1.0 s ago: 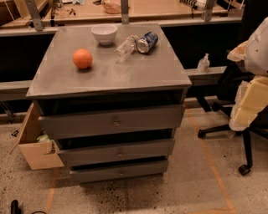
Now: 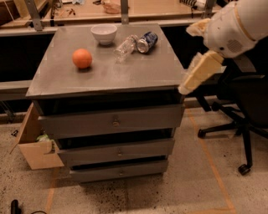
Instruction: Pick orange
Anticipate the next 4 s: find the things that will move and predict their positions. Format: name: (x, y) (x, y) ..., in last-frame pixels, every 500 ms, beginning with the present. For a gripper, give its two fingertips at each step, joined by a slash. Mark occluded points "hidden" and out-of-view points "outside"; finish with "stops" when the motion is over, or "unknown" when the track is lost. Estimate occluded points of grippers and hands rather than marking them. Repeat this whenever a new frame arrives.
robot gripper: (182, 91)/(188, 30) (155, 85)/(165, 29) (128, 78)/(143, 28) (106, 74)/(124, 29) (93, 72)/(111, 33) (83, 71)/(102, 38) (80, 71)/(100, 43) (79, 70)/(94, 47) (77, 68)/(88, 51)

